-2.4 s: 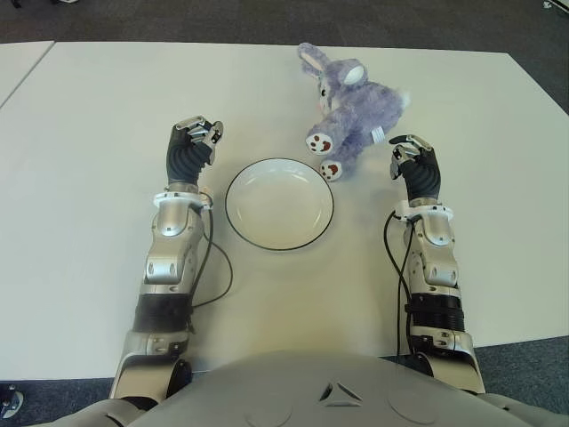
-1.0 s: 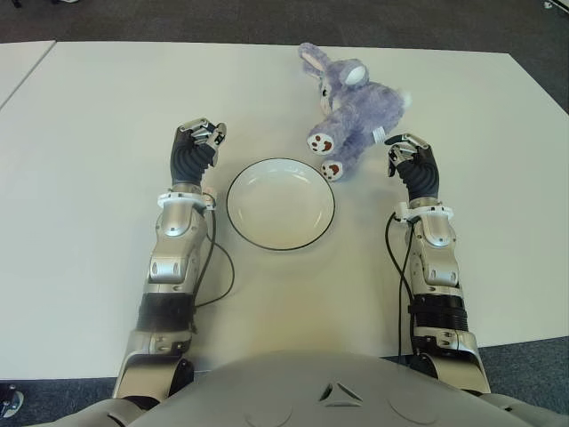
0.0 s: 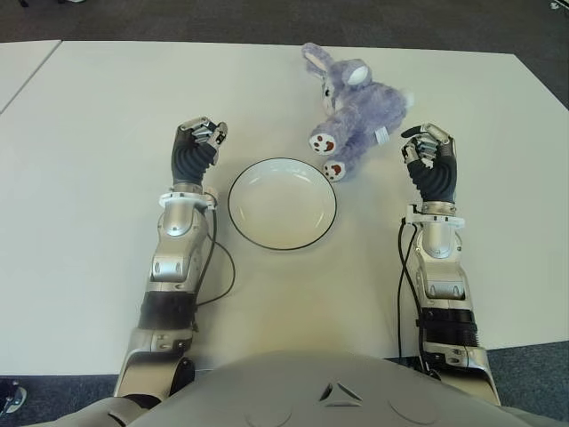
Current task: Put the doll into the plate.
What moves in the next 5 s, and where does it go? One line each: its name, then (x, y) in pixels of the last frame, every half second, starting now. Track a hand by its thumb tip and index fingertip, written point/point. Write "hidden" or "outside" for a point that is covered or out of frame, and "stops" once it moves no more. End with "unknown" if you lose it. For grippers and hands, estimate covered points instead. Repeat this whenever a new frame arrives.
right robot hand: (406, 158)/(402, 135) (399, 158)/(394, 141) (382, 152)/(387, 124) (363, 153)/(376, 105) (354, 153)/(367, 96) (353, 147)/(363, 89) (352, 141)/(360, 82) (358, 137)/(362, 80) (366, 133)/(369, 78) (370, 127)/(374, 77) (371, 129)/(373, 81)

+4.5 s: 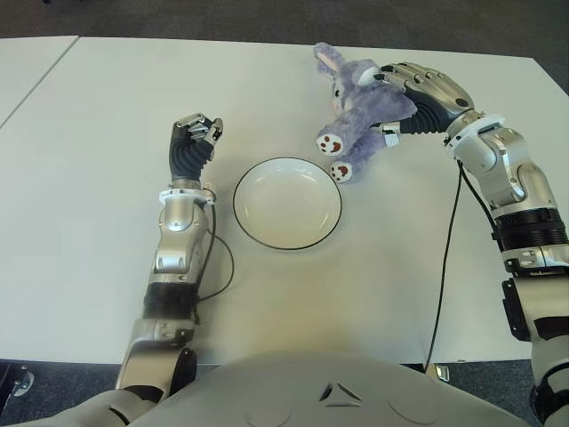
purple plush rabbit: (366, 111) (365, 111) (365, 111) (365, 111) (361, 113) (360, 113) (353, 114) (347, 115) (340, 115) (339, 114) (344, 111)
right robot hand: (370, 127)/(374, 77) (371, 129)/(373, 81) (373, 133)/(375, 87) (372, 133)/(374, 89) (369, 136)/(370, 91) (367, 137)/(368, 91) (359, 135)/(359, 91) (351, 134)/(351, 92) (342, 137)/(340, 95) (346, 136)/(340, 98) (355, 127)/(348, 98)

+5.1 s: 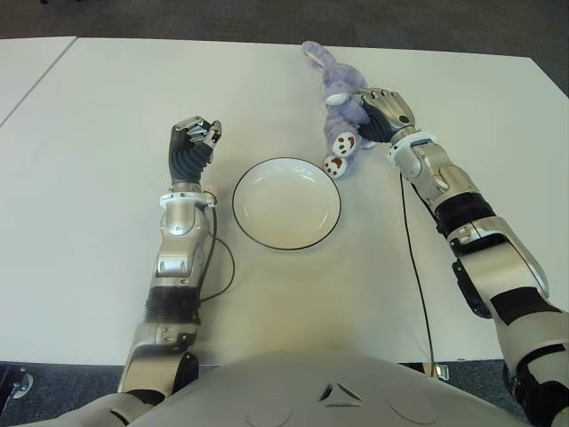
purple plush rabbit: (345, 110) (352, 104) (357, 100) (363, 96) (369, 93) (368, 82) (365, 70) (361, 66) (357, 75) (351, 89) (345, 104)
left robot hand: (216, 122)/(204, 135) (217, 122)/(204, 135) (217, 122)/(204, 135) (216, 122)/(204, 135) (215, 122)/(203, 135) (214, 121)/(202, 135) (212, 121)/(199, 135) (210, 122)/(197, 136) (206, 123)/(193, 136) (198, 123)/(186, 137) (195, 123)/(183, 137)
right robot hand: (357, 125)/(350, 98) (364, 119)/(357, 97) (370, 115)/(363, 96) (377, 108)/(370, 93) (385, 98)/(374, 86) (391, 87)/(376, 76) (394, 78)/(377, 66) (392, 77)/(375, 63) (387, 86)/(371, 71) (382, 100)/(368, 83) (376, 113)/(364, 93)

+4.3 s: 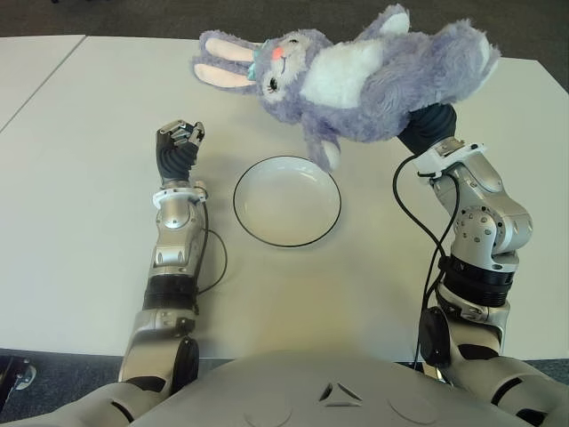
purple plush rabbit: (354, 84) (347, 98) (341, 112) (335, 125) (328, 130) (323, 137) (322, 141) (321, 144) (321, 145) (322, 149) (324, 150)
left robot hand: (199, 123)/(187, 137) (196, 123)/(184, 137) (193, 123)/(181, 136) (191, 122)/(179, 135) (189, 116)/(177, 131) (191, 114)/(178, 128) stops
right robot hand: (384, 95)/(369, 78) (378, 108)/(365, 89) (373, 120)/(362, 100) (367, 131)/(358, 109) (360, 137)/(351, 114) (357, 144)/(348, 120) (355, 148)/(347, 123) (355, 152)/(346, 124) (358, 155)/(348, 125) (363, 160)/(350, 125) (362, 164)/(348, 124)

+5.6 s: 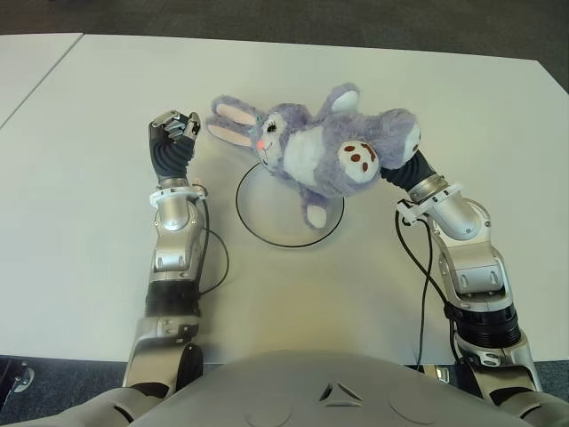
purple plush rabbit: (324, 151) (324, 156) (317, 157) (317, 159) (318, 161) (321, 162) (325, 160) (329, 158) (329, 160) (325, 167) (320, 176)
right robot hand: (355, 167)/(346, 127) (357, 173)/(349, 133) (348, 173)/(343, 135) (348, 174)/(344, 136) (350, 177)/(346, 138) (357, 179)/(351, 139) (363, 177)/(354, 139) (371, 174)/(358, 137) (375, 172)/(359, 135) (371, 173)/(353, 138) (364, 174)/(345, 144)

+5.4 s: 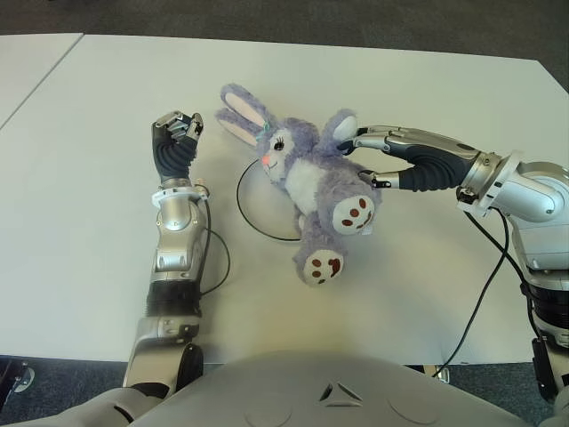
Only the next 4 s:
right robot hand: (359, 175)/(338, 148) (354, 170)/(336, 143) (351, 166)/(337, 138) (363, 151)/(348, 129) (403, 125)/(378, 99) (451, 121)/(409, 89) (478, 123)/(426, 91) stops

